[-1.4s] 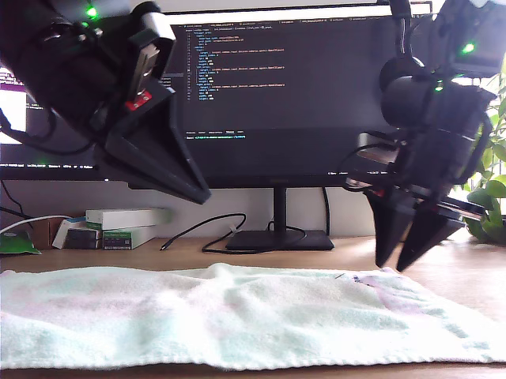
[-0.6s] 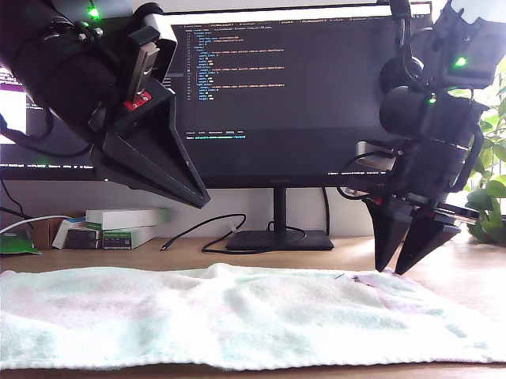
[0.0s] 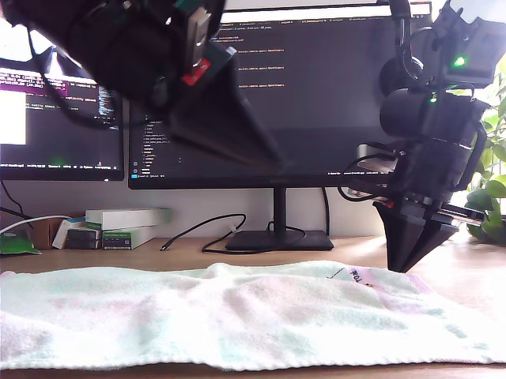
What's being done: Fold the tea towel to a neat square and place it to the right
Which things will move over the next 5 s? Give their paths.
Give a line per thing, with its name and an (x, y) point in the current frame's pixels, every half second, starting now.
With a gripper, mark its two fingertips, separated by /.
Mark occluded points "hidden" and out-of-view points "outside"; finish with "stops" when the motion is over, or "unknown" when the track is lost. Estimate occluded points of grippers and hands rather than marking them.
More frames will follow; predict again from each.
left gripper: (270, 167)/(279, 159) (316, 202)/(324, 194) (361, 237)/(368, 229) (379, 254)/(386, 247) (358, 247)/(364, 240) (317, 250)/(323, 244) (198, 290)/(203, 286) (79, 312)/(86, 308) (41, 310)/(50, 306) (40, 303)/(49, 300) (93, 292)/(101, 289)
right gripper: (393, 272)/(402, 273) (391, 269)/(400, 271) (389, 266)/(399, 269) (387, 264)/(399, 267) (386, 263)/(400, 265) (379, 262)/(392, 263) (350, 258)/(355, 260) (332, 266)/(338, 268) (334, 275)/(343, 276) (342, 282)/(355, 283) (355, 289)/(370, 290)

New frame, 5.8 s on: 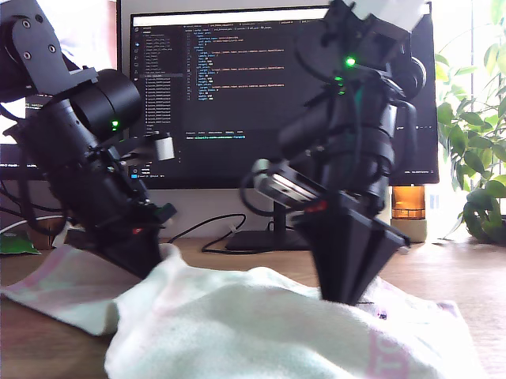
pastel green and pink tea towel: (249, 321) (241, 320) (213, 320) (197, 320) (193, 319) (191, 315) (188, 313) (182, 313) stops
left gripper: (152, 282)/(160, 278) (188, 272)/(196, 269) (213, 268)/(221, 265) (220, 267)/(227, 264) (219, 267)/(226, 264) (201, 266)/(208, 263) (169, 261)/(176, 258) (170, 248)/(176, 245) (159, 248)/(164, 245) (142, 256)/(148, 253) (125, 264)/(132, 261)
right gripper: (329, 302)/(346, 306) (286, 309)/(300, 313) (223, 312)/(234, 318) (177, 312)/(186, 316) (181, 293)/(189, 297) (219, 239)/(227, 243) (245, 269)/(253, 272) (218, 301)/(227, 305) (213, 298)/(222, 302) (213, 295)/(222, 299) (213, 292)/(222, 296)

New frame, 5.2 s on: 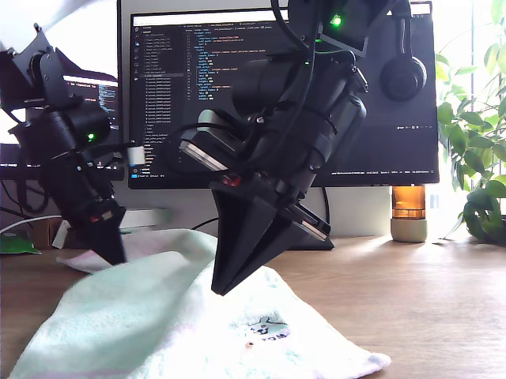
pastel green and pink tea towel: (182, 313) (158, 313) (158, 313) (158, 313) (158, 313) (158, 313) (158, 313) (158, 313) (158, 313) (160, 313) (164, 313)
left gripper: (119, 268)/(126, 265) (81, 264)/(88, 262) (104, 243)/(110, 239) (110, 189)/(115, 186) (101, 171)/(107, 166) (77, 207)/(86, 200) (53, 243)/(64, 234) (36, 273)/(50, 262) outside outside outside
right gripper: (213, 291)/(222, 295) (213, 290)/(221, 295) (219, 288)/(227, 292) (248, 260)/(256, 264) (273, 185)/(280, 189) (299, 174)/(306, 179) (325, 162)/(332, 169) (331, 154)/(339, 161) (330, 151)/(337, 159) (330, 150)/(337, 157) (326, 162)/(333, 170)

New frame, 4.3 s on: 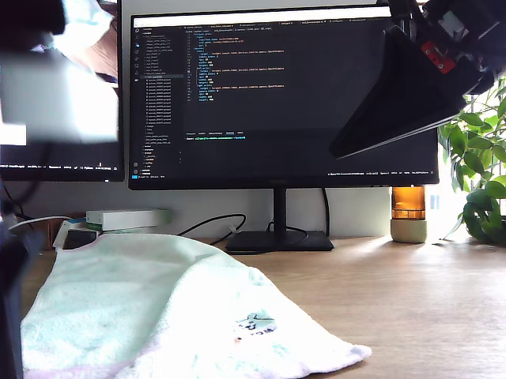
pastel green and pink tea towel: (158, 313) (163, 313) (161, 313) (157, 313) (150, 291) (152, 243) (138, 241) (128, 254) (151, 260) (181, 265) (200, 269)
left gripper: outside outside outside (6, 377)/(17, 371) (57, 261)/(70, 251) (104, 188)/(118, 178) (77, 181)/(92, 172) (19, 177)/(33, 167) outside outside outside
right gripper: (330, 150)/(337, 157) (330, 150)/(337, 157) (314, 199)/(322, 210) (295, 261)/(304, 276) (274, 304)/(288, 343) (281, 292)/(286, 337) (300, 336)/(307, 373) (318, 327)/(326, 345) (377, 297)/(384, 311) (445, 261)/(451, 276) (479, 230)/(485, 245)

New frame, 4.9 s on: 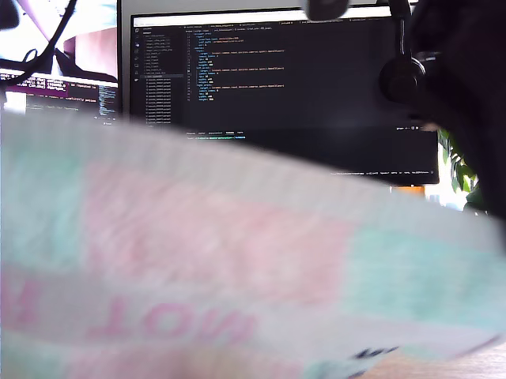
pastel green and pink tea towel: (206, 268) (178, 273) (151, 278) (133, 279) (128, 277) (123, 275) (121, 276) (120, 276) (122, 296) (123, 301) (123, 301)
left gripper: outside outside outside (6, 203)/(13, 198) (12, 206)/(19, 200) (19, 208)/(26, 202) (21, 213)/(28, 207) (24, 217)/(31, 212) (11, 217)/(18, 211) (8, 191)/(14, 185) outside
right gripper: (500, 233)/(504, 249) (398, 219)/(404, 230) (297, 205)/(302, 212) (232, 197)/(236, 202) (219, 199)/(225, 203) (207, 201)/(213, 205) (201, 210)/(207, 214) (199, 211)/(205, 216) (200, 203)/(205, 208) (206, 215)/(211, 220) (226, 193)/(231, 197)

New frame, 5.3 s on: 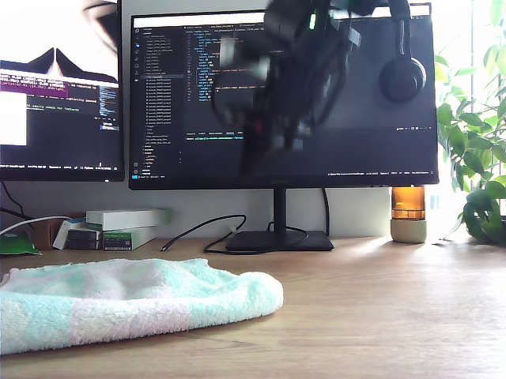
pastel green and pink tea towel: (123, 301) (123, 301) (123, 301) (121, 302) (121, 303) (123, 305) (122, 308) (116, 314) stops
right gripper: (240, 173)/(245, 177) (256, 192)/(262, 197) (241, 210)/(247, 215) (240, 252)/(247, 256) (245, 290)/(253, 293) (255, 296)/(264, 300) (253, 307)/(263, 311) (239, 319)/(252, 322) (237, 302)/(247, 306) (239, 273)/(246, 278) (269, 290)/(277, 296)

